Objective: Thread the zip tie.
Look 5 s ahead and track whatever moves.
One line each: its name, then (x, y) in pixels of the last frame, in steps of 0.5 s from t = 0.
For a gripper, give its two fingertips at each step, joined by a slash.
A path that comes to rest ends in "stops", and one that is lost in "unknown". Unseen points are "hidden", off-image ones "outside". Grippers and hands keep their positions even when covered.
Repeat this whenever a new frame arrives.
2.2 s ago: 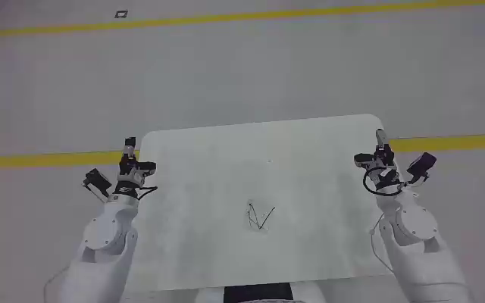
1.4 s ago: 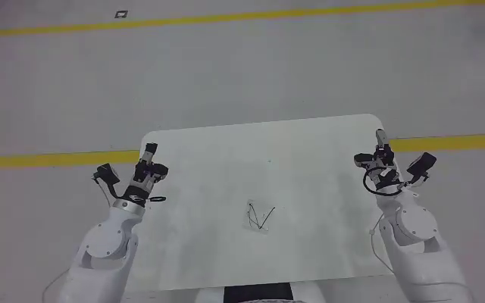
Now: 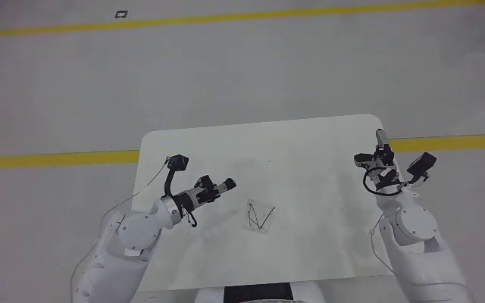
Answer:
robot's left gripper: (210, 183)/(233, 183) (227, 197)/(258, 209) (232, 200)/(265, 216) (232, 201)/(267, 218) (232, 201)/(267, 218) (235, 202)/(269, 225) (244, 203)/(274, 229) (246, 203)/(275, 232) (247, 201)/(278, 231) (243, 202)/(270, 237) (243, 200)/(269, 235)

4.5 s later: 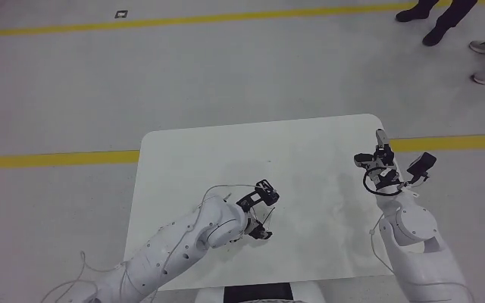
robot's left gripper: (243, 202)/(270, 237) (243, 200)/(269, 235) (248, 200)/(272, 234) (258, 213)/(263, 220) (257, 212)/(264, 221) (259, 211)/(267, 221) (261, 212)/(267, 220) (263, 214)/(267, 220) (265, 218)/(265, 218) (261, 217)/(261, 217) (257, 221)/(258, 221)

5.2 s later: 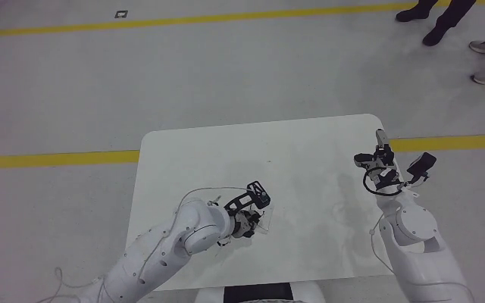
black zip tie: (258, 222) (256, 222) (250, 224) (244, 225) (233, 225) (230, 225) (232, 227) (228, 230) (228, 231) (230, 233) (233, 234)
robot's left gripper: (256, 221)/(256, 221) (256, 221)/(256, 221) (251, 235)/(251, 235) (246, 225)/(247, 225) (234, 227)/(234, 227) (234, 227)/(234, 227) (234, 227)/(234, 227) (230, 233)/(231, 233) (232, 232)/(232, 233) (232, 237)/(232, 237) (235, 237)/(235, 237)
robot's right gripper: (381, 129)/(360, 156) (381, 129)/(360, 156) (381, 129)/(360, 156) (381, 129)/(360, 156) (381, 129)/(360, 156) (322, 142)/(323, 163) (301, 152)/(311, 168) (273, 174)/(292, 181) (265, 181)/(284, 184) (260, 199)/(274, 196) (247, 217)/(258, 206)

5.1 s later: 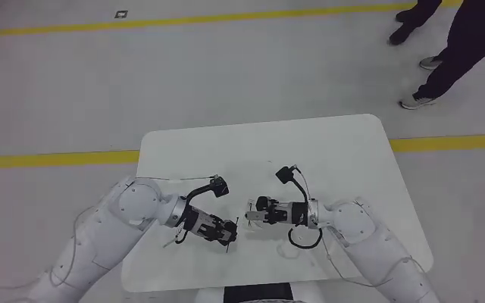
black zip tie: (233, 234) (233, 234) (233, 234) (233, 234) (233, 234) (233, 234) (234, 231) (238, 222) (242, 213) (249, 202) (251, 201)
robot's left gripper: (235, 237)/(235, 237) (235, 237)/(235, 237) (235, 237)/(235, 237) (235, 237)/(235, 237) (235, 237)/(235, 237) (235, 237)/(235, 237) (235, 237)/(235, 237) (229, 228)/(238, 246) (225, 224)/(237, 249) (227, 210)/(239, 227) (229, 212)/(236, 223)
robot's right gripper: (247, 217)/(258, 206) (241, 220)/(251, 208) (238, 228)/(248, 213) (235, 220)/(239, 215) (236, 219)/(237, 218) (234, 221)/(236, 218) (235, 219)/(235, 219) (240, 211)/(241, 211) (247, 202)/(247, 202) (257, 191)/(257, 191) (260, 189)/(260, 189)

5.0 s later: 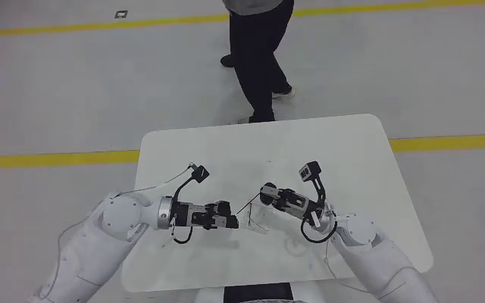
robot's left gripper: (229, 212)/(236, 223) (229, 212)/(236, 223) (233, 211)/(239, 218) (239, 216)/(243, 220) (239, 216)/(243, 220) (239, 216)/(243, 220) (241, 211)/(240, 209) (242, 211)/(238, 205) (246, 204)/(244, 196) (246, 201)/(243, 192) (244, 198)/(243, 188)

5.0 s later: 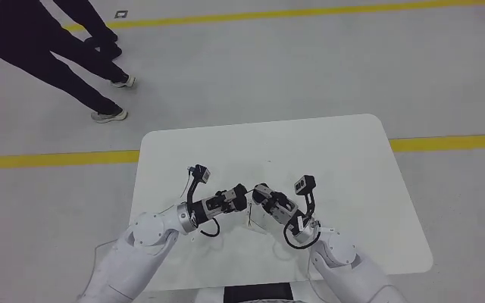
black zip tie: (246, 194) (247, 194) (248, 194) (249, 194) (249, 194) (250, 194) (250, 194) (249, 194) (249, 194) (245, 196) (235, 201)
robot's left gripper: (244, 198)/(243, 188) (245, 197)/(244, 188) (246, 196)/(245, 187) (249, 194)/(249, 188) (250, 193)/(251, 189) (250, 192)/(251, 189) (250, 193)/(251, 190) (251, 191)/(251, 191) (251, 192)/(251, 191) (249, 192)/(249, 191) (238, 198)/(238, 198)
robot's right gripper: (255, 186)/(255, 186) (254, 186)/(254, 186) (254, 187)/(253, 187) (254, 188)/(254, 188) (254, 189)/(254, 189) (255, 188)/(255, 188) (255, 189)/(255, 189) (254, 189)/(254, 189) (253, 189)/(253, 190) (254, 190)/(254, 190) (260, 192)/(255, 208)

